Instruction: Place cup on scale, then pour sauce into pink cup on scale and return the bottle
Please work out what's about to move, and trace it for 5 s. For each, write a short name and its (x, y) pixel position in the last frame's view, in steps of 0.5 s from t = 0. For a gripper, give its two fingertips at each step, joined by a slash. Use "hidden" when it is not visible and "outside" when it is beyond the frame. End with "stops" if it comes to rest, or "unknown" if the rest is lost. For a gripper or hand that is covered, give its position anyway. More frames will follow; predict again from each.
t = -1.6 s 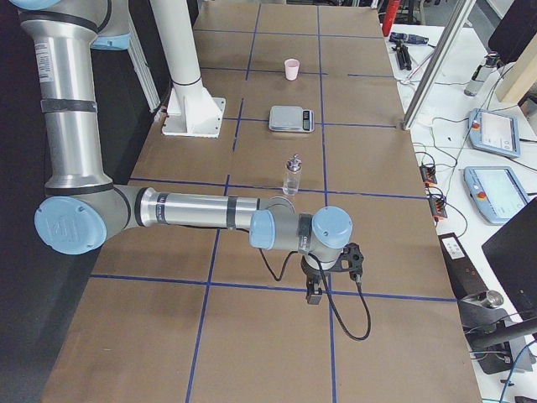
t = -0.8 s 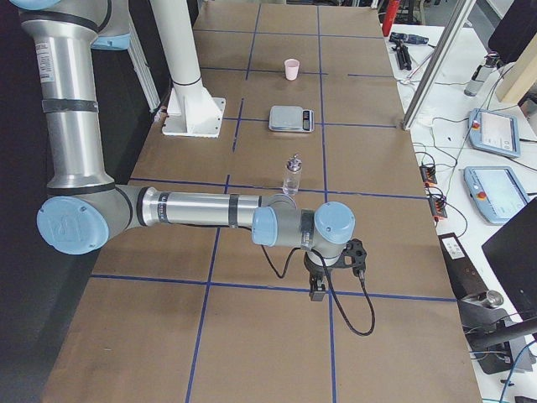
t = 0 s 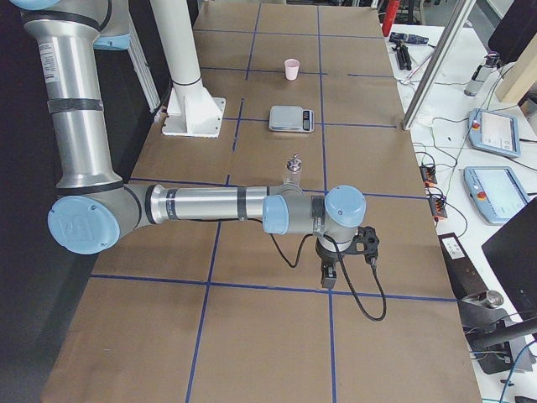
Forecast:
pink cup: (291, 69) (291, 69) (291, 69) (291, 69) (291, 69) (291, 69) (292, 67) (293, 65) (293, 70) (292, 85) (290, 101)
robot's left gripper: outside/(311, 1) (305, 15)/(305, 20) (295, 42)/(298, 49) (289, 53)/(293, 60) (289, 56)/(292, 64) (288, 58)/(290, 65) (288, 63)/(288, 63) (286, 55)/(286, 55) (292, 64)/(293, 64) (288, 86)/(288, 86) (288, 100)/(288, 100)
robot's right gripper: (324, 252)/(325, 281) (331, 243)/(334, 272) (331, 237)/(336, 266) (330, 236)/(335, 264) (330, 235)/(335, 263) (330, 235)/(335, 263) (330, 233)/(335, 261) (329, 230)/(333, 258) (332, 219)/(335, 248) (330, 202)/(331, 230) (317, 171)/(315, 196)

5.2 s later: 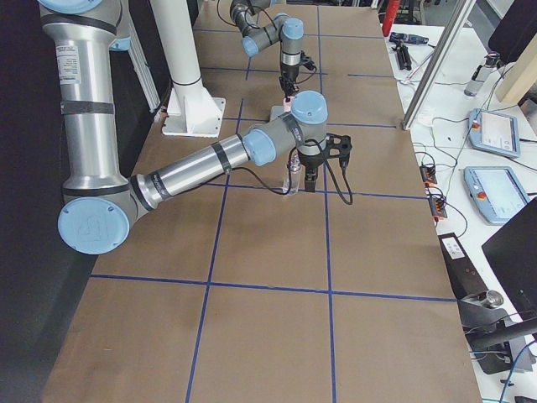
robot's left gripper: (287, 102)/(287, 102) (286, 101)/(286, 102) (280, 85)/(287, 93) (292, 64)/(299, 72) (299, 42)/(300, 50) (307, 25)/(304, 34) (313, 15)/(306, 25) (321, 13)/(314, 23) (326, 17)/(319, 28) stops
robot's right gripper: (315, 165)/(312, 190) (307, 154)/(304, 177) (294, 144)/(290, 166) (278, 141)/(274, 161) (273, 145)/(272, 164) (275, 152)/(275, 171) (281, 163)/(284, 182) (279, 165)/(282, 183) (281, 167)/(284, 185) (282, 169)/(285, 186) (285, 171)/(288, 188)

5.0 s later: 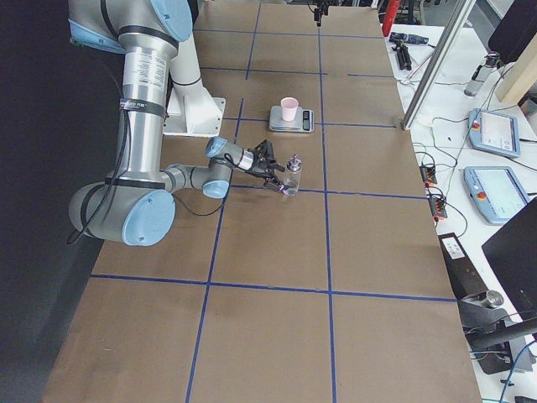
clear glass bottle with metal spout: (292, 176) (292, 176) (292, 176) (292, 176) (295, 172) (297, 167) (301, 153) (304, 140) (306, 129) (307, 119) (308, 118)
robot's left gripper: (326, 17)/(319, 27) (326, 16)/(320, 26) (327, 15)/(320, 25) (326, 14)/(319, 24) (326, 13)/(319, 24) (325, 12)/(318, 22) (325, 10)/(317, 21) (323, 9)/(316, 20) (325, 3)/(317, 14) outside outside
robot's right gripper: (285, 171)/(288, 188) (287, 171)/(291, 187) (289, 171)/(293, 187) (292, 172)/(295, 188) (294, 172)/(297, 186) (300, 164)/(303, 176) (304, 153)/(307, 164) (307, 139)/(311, 148) (307, 133)/(313, 137) (309, 123)/(315, 123) (310, 113)/(316, 108)

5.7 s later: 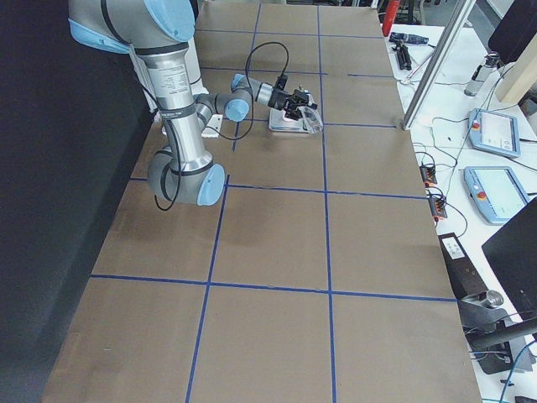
robot's right gripper: (312, 118)/(317, 109) (311, 120)/(315, 109) (309, 118)/(312, 105) (307, 118)/(310, 104) stops

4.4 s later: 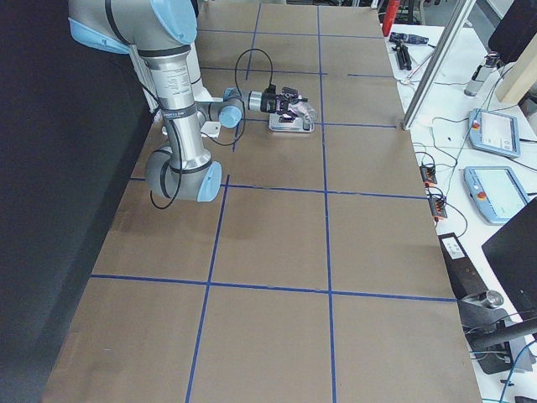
clear glass bottle with metal spout: (303, 110) (302, 111) (301, 112) (301, 113) (301, 113) (300, 125) (300, 138) (297, 151) (295, 165) (294, 169) (293, 172)
robot's right gripper: (306, 116)/(308, 102) (305, 115)/(307, 101) (304, 115)/(306, 102) (303, 115)/(306, 106) (304, 117)/(308, 114) (303, 132)/(306, 135) (303, 139)/(304, 148) (300, 152)/(300, 163) (299, 163)/(299, 174) (297, 171)/(296, 182) (297, 172)/(296, 184)

